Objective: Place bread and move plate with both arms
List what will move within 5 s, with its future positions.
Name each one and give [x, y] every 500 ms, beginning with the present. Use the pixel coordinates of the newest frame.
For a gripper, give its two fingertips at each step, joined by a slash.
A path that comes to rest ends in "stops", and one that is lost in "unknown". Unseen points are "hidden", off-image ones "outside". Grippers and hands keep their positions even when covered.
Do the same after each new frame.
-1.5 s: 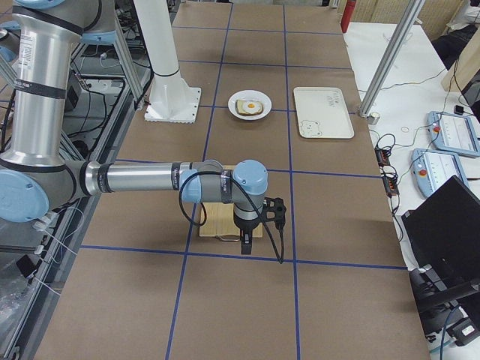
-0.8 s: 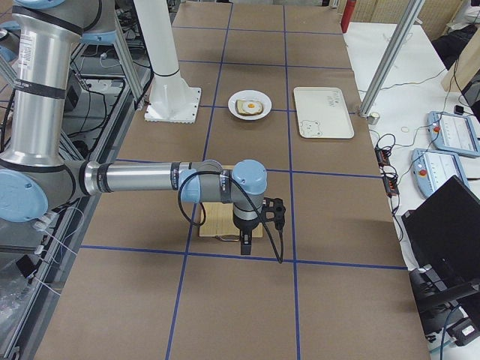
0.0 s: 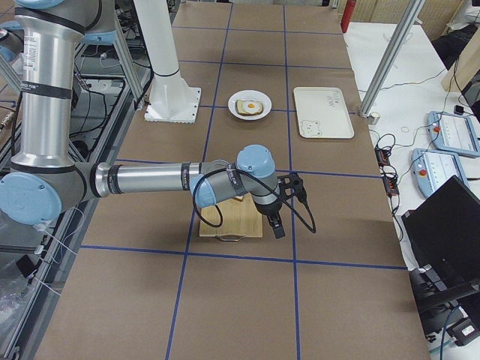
plain bread slice: [237, 187] [237, 187] [237, 187] [237, 187] [237, 187] [237, 187] [237, 187] [237, 187] [237, 183] [239, 177] [241, 171]
robot's right gripper: [271, 210]/[280, 234] [269, 190]/[272, 214] [253, 181]/[248, 202] [240, 183]/[233, 201] [234, 189]/[230, 201] [234, 190]/[230, 201] [235, 191]/[232, 200] [233, 196]/[233, 197] [232, 192]/[232, 194] [233, 187]/[233, 188] [235, 180]/[234, 181]

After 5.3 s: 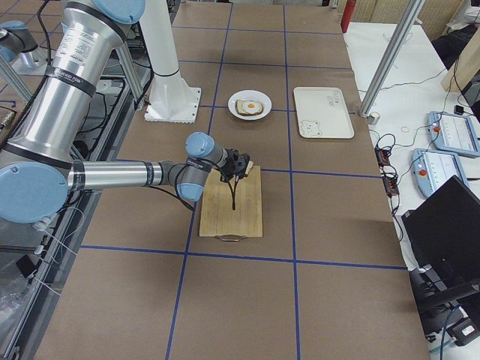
plain bread slice: [243, 166] [260, 135] [276, 105] [266, 97] [257, 100] [254, 102] [253, 104] hidden hidden hidden [253, 105]
robot's left gripper: outside outside outside outside outside outside outside [289, 4]/[287, 10] [286, 17]/[286, 24] [268, 49]/[270, 48] [253, 73]/[255, 70]
robot's right gripper: [238, 171]/[238, 171] [256, 141]/[255, 142] [268, 110]/[268, 111] [256, 97]/[256, 98] [249, 99]/[248, 99] [248, 93]/[241, 101] [265, 101]/[257, 114] [287, 135]/[284, 148] [290, 155]/[289, 172] [292, 173]/[294, 194] [281, 207]/[283, 233]

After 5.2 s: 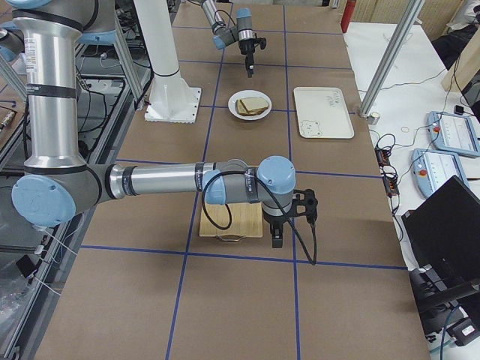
plain bread slice: [253, 105] [254, 105] [254, 106] [256, 106] [258, 106] [274, 105] [300, 103] [327, 101] [334, 100] stops
white round plate: [250, 105] [250, 106] [251, 106] [254, 105] [257, 103] [271, 102] [295, 101] [319, 99] [324, 100] stops
toast with fried egg: [250, 107] [250, 108] [250, 109] [253, 108] [255, 108] [269, 107] [294, 105] [318, 104] [324, 103] stops
robot's left gripper: [249, 80]/[251, 77] [241, 92]/[242, 91] [239, 98]/[240, 97] [238, 100]/[239, 99] [240, 98]/[240, 98] [258, 91]/[259, 91] [295, 94]/[295, 93] [306, 97]/[308, 96] [293, 88]/[302, 87] [287, 53]/[290, 55] [292, 14]/[288, 23]
robot's right gripper: [275, 215]/[276, 242] [265, 227]/[266, 255] [263, 229]/[263, 258] [261, 230]/[261, 259] [259, 232]/[259, 260] [258, 232]/[258, 261] stops

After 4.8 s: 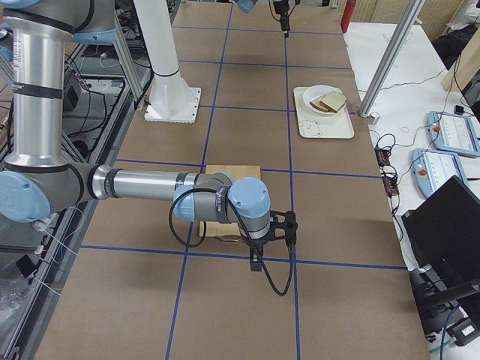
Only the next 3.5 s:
robot's left gripper: [288, 33]/[286, 40] outside/[289, 4] outside outside outside stops
robot's right gripper: [259, 235]/[258, 264] [257, 238]/[256, 267] [255, 245]/[253, 273] stops

